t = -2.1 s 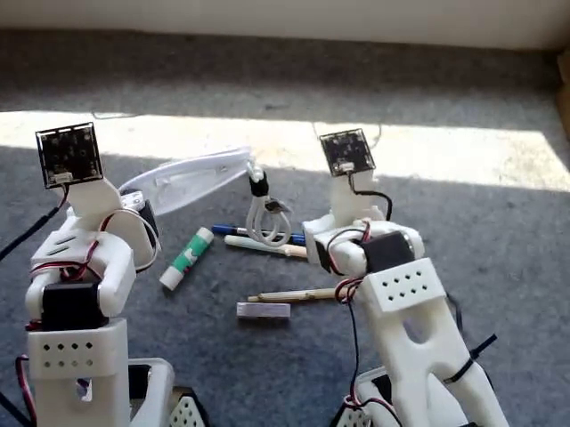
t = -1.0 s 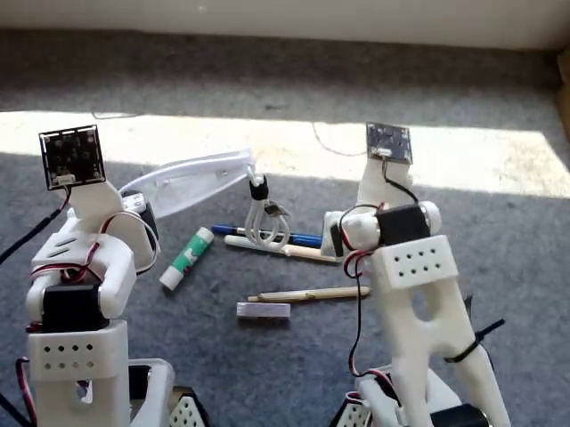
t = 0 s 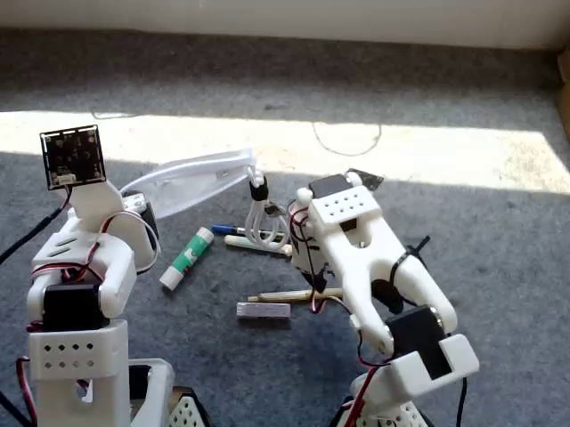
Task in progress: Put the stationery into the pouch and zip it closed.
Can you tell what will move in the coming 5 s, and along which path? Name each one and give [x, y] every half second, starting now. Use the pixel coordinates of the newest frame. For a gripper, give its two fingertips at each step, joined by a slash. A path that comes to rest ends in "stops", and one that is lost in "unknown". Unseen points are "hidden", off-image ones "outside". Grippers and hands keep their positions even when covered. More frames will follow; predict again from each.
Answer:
tan pen: [309, 295] [309, 295] [308, 294] [310, 292] [311, 292] [311, 293] [311, 293] [311, 295] [319, 305] [330, 284] [329, 270]
lilac eraser: [264, 310] [264, 310] [264, 310] [264, 310] [264, 310] [264, 310] [264, 310] [264, 310] [270, 347] [272, 356] [272, 356]
right gripper: [321, 293]/[396, 312] [314, 296]/[369, 308] [314, 294]/[330, 302] [325, 288]/[336, 297] [338, 280]/[353, 286] [337, 273]/[367, 292] [338, 277]/[370, 303] [339, 285]/[356, 303] [343, 283]/[354, 295] [351, 259]/[362, 268] [345, 246]/[356, 257]

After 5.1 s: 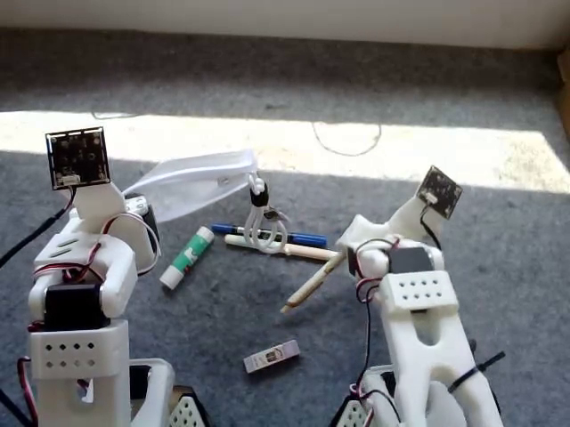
translucent white zipper pouch: [187, 187] [187, 187] [187, 187] [187, 187] [187, 187] [187, 187] [185, 186] [180, 183] [174, 180] [176, 173] [189, 160]
tan pen: [329, 268] [331, 260] [310, 244] [288, 229] [266, 215] [239, 208] [221, 198] [214, 181] [207, 165] [203, 145] [204, 122]
left gripper: [126, 207]/[133, 207] [126, 207]/[133, 207] [126, 207]/[133, 207] [126, 207]/[133, 207] [126, 207]/[133, 207] [126, 207]/[133, 207] [123, 205]/[130, 205] [117, 199]/[124, 199] [111, 193]/[118, 193] [113, 180]/[120, 180] [127, 156]/[134, 156]
right gripper: [343, 245]/[354, 255] [343, 236]/[355, 246] [314, 220]/[329, 224] [286, 205]/[303, 202] [258, 191]/[278, 184] [235, 187]/[258, 177] [216, 178]/[239, 166] [202, 164]/[223, 151] [189, 150]/[207, 135] [181, 133]/[198, 117] [183, 111]/[200, 96]

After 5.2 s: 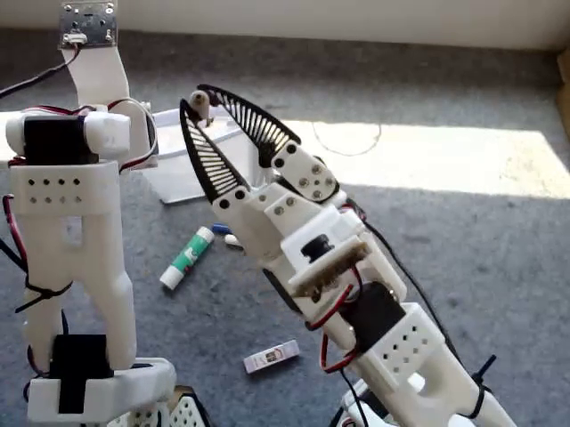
tan pen: [204, 111] [208, 93] [198, 101] [193, 109] [198, 130] [207, 160] [211, 168] [211, 167] stops
left gripper: [134, 145]/[141, 145] [131, 146]/[138, 146] [129, 145]/[137, 145] [129, 144]/[136, 144] [129, 144]/[136, 144] [129, 144]/[136, 144] [129, 144]/[136, 144] [127, 143]/[134, 143] [122, 142]/[129, 142] stops
right gripper: [183, 101]/[200, 86] [186, 80]/[202, 68] [178, 86]/[195, 75] [172, 92]/[190, 81] [174, 102]/[191, 89] [179, 116]/[195, 99] [222, 139]/[239, 122] [285, 199]/[308, 183] [292, 304]/[308, 278] [279, 365]/[283, 330] [276, 373]/[278, 335]

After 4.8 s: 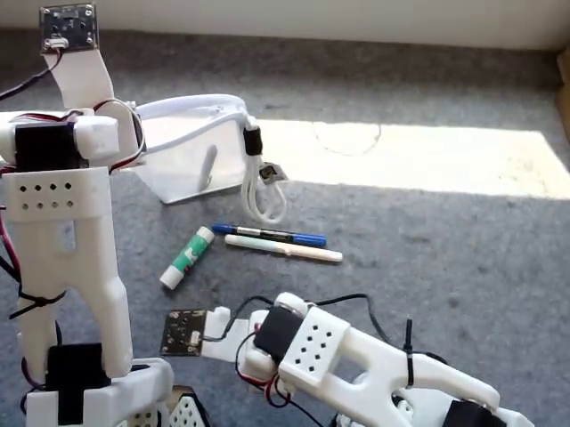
lilac eraser: hidden hidden hidden hidden [322, 263] [362, 238] hidden hidden [368, 254] [368, 258] [371, 259]
right gripper: [275, 372]/[278, 334] [277, 374]/[279, 336] [278, 366]/[280, 342] [279, 358]/[284, 341] [311, 287]/[326, 276] [354, 247]/[372, 243] [368, 240]/[387, 238] [365, 245]/[384, 244] [360, 251]/[378, 252] [361, 253]/[379, 254] [362, 255]/[382, 254]

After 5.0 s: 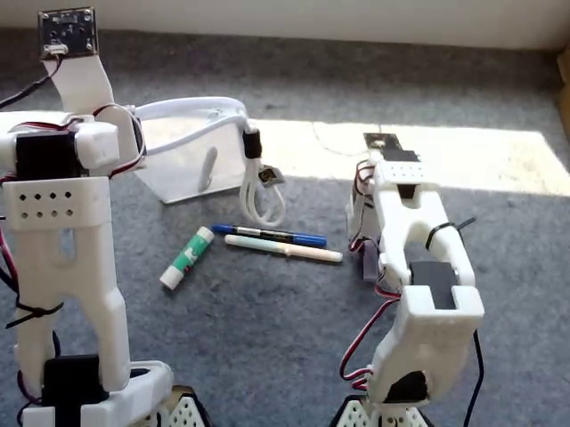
lilac eraser: [371, 259] [369, 260] [371, 239] hidden [248, 150] [199, 93] [182, 97] [176, 113] [177, 150] [178, 184] [176, 184]
right gripper: [362, 255]/[382, 254] [361, 254]/[380, 254] [356, 226]/[375, 225] [314, 194]/[335, 188] [232, 145]/[256, 136] [182, 89]/[210, 78] [165, 93]/[193, 82] [160, 110]/[184, 98] [199, 102]/[232, 84] [247, 99]/[286, 76] [280, 154]/[317, 135]

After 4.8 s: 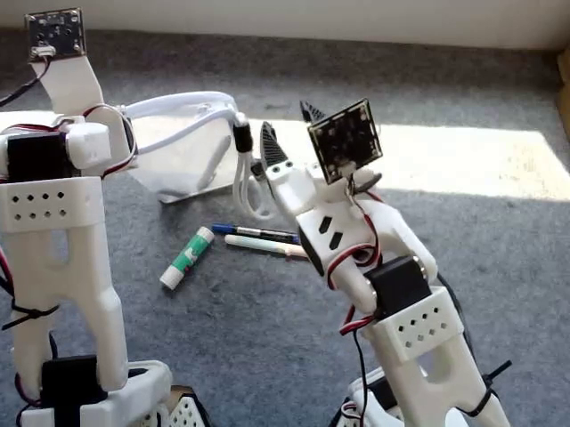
pastel pen: [283, 248] [283, 248] [283, 248] [287, 246] [291, 245] [295, 243] [322, 243] [349, 242] [365, 242] hidden hidden
blue marker: [269, 235] [269, 235] [269, 235] [275, 227] [282, 218] [289, 210] stops
right gripper: [265, 122]/[301, 101] [301, 203]/[340, 184] [310, 266]/[340, 244] [308, 265]/[332, 247] [306, 264]/[324, 250] [305, 263]/[316, 254] [329, 262]/[341, 253] [353, 261]/[366, 252] [365, 258]/[378, 250] [359, 253]/[373, 247] [353, 248]/[367, 243]

